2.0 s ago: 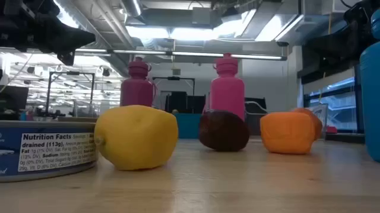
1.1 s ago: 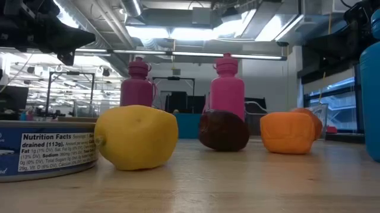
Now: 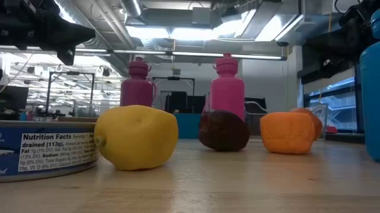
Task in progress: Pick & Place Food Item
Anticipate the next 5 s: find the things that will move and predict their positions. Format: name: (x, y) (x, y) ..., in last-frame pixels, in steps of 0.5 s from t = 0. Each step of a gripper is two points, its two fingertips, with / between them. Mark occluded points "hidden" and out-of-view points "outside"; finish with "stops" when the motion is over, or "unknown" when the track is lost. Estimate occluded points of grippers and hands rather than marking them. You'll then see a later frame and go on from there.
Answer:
robot's left gripper: (98, 38)/(98, 37) (100, 38)/(99, 36) (104, 45)/(101, 38) (108, 28)/(105, 17) (129, 5)/outside (143, 4)/outside (144, 21)/(144, 16) (131, 29)/(130, 23) (130, 37)/(129, 31) (130, 39)/(129, 33) (130, 41)/(129, 35)
robot's right gripper: (307, 41)/(306, 42) (301, 45)/(300, 46) (304, 24)/(302, 28) outside/(300, 6) outside outside (228, 8)/(226, 18) (233, 24)/(230, 36) (222, 43)/(222, 53) (220, 52)/(220, 62) (221, 56)/(221, 62)

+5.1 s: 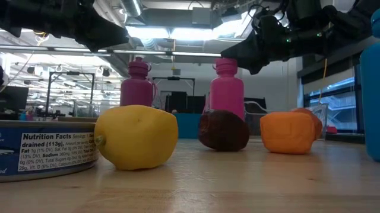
bright pink water bottle: (226, 101) (225, 101) (225, 95) (224, 80) (228, 64) (253, 49) (270, 56) (269, 73) (268, 91) (265, 103) (259, 106)
robot's right gripper: (221, 56)/(221, 62) (220, 57)/(220, 59) (221, 57)/(220, 59) (217, 42)/(217, 45) (219, 20)/(219, 22) (250, 9)/(250, 11) (260, 23)/(261, 23) (261, 45)/(262, 46) (263, 68)/(264, 68) (261, 67)/(262, 68) (252, 76)/(253, 77)

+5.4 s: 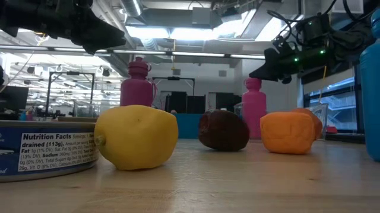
robot's left gripper: (126, 43)/(125, 37) (126, 43)/(125, 37) (126, 43)/(125, 37) (126, 43)/(125, 37) (126, 43)/(125, 37) (126, 44)/(125, 37) (128, 35)/(127, 28) (134, 5)/outside (162, 1)/outside (173, 16)/(173, 9) (176, 25)/(176, 19)
robot's right gripper: (249, 77)/(250, 78) (248, 77)/(250, 78) (247, 76)/(250, 79) (246, 75)/(250, 79) (243, 66)/(247, 70) (246, 46)/(251, 49) (261, 32)/(259, 38) (271, 30)/(263, 39) (286, 66)/(276, 70) (289, 78)/(279, 82) (294, 80)/(282, 83)

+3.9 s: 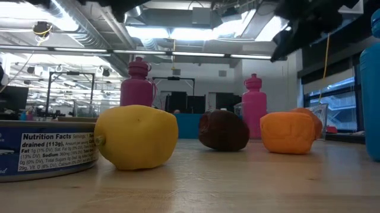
round orange fruit: (303, 126) (303, 126) (303, 126) (303, 126) (303, 126) (303, 126) (303, 126) (302, 126) (296, 123) (282, 108) (249, 61)
robot's left gripper: outside (172, 13)/(172, 6) (176, 24)/(176, 18) (176, 25)/(176, 19) (176, 29)/(176, 24) (176, 30)/(177, 25) (175, 31)/(177, 26) (176, 26)/(178, 21) stops
robot's right gripper: (281, 58)/(272, 63) (289, 78)/(279, 82) (290, 80)/(279, 83) (303, 75)/(282, 85) (287, 73)/(274, 82) (303, 98)/(283, 105) (312, 112)/(290, 119) (307, 119)/(287, 125) (305, 124)/(289, 129) (291, 109)/(278, 115) (249, 50)/(239, 58)

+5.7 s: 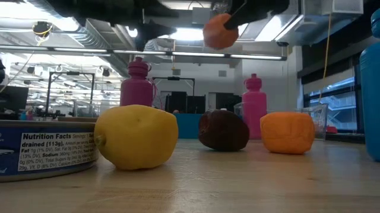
round orange fruit: (220, 32) (214, 21) (209, 11) (203, 1) (202, 2) (199, 1) stops
robot's left gripper: (177, 29)/(179, 15) (178, 27)/(181, 3) (194, 22)/outside (197, 2)/outside outside (201, 9)/outside (200, 27)/outside (199, 34)/(201, 7) (203, 21)/outside (203, 18)/outside (199, 17)/(199, 1)
robot's right gripper: (224, 28)/(216, 30) (217, 18)/(210, 16) (209, 3)/(204, 1) outside outside outside outside outside outside outside outside

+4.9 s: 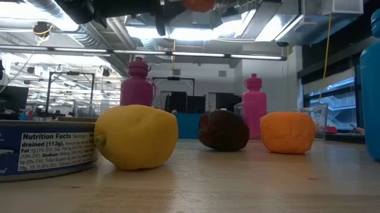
round orange fruit: (199, 1) (197, 6) (175, 4) (153, 10) (136, 22) (135, 33) (151, 49) (174, 66) (180, 77) (176, 82) (176, 90)
robot's left gripper: (201, 14)/outside (193, 19)/(194, 5) (171, 2)/outside (147, 4)/outside (133, 22)/(136, 16) (129, 30)/(132, 24) (149, 48)/(154, 44) (175, 66)/(180, 63) (175, 68)/(180, 66) (173, 76)/(178, 75) (179, 90)/(184, 89)
robot's right gripper: outside outside outside (239, 6)/(237, 15) (248, 14)/(245, 27) (245, 7)/(241, 20) outside/(240, 12) (242, 2)/(240, 15) (245, 23)/(244, 37) (245, 24)/(245, 37) (247, 13)/(245, 27)

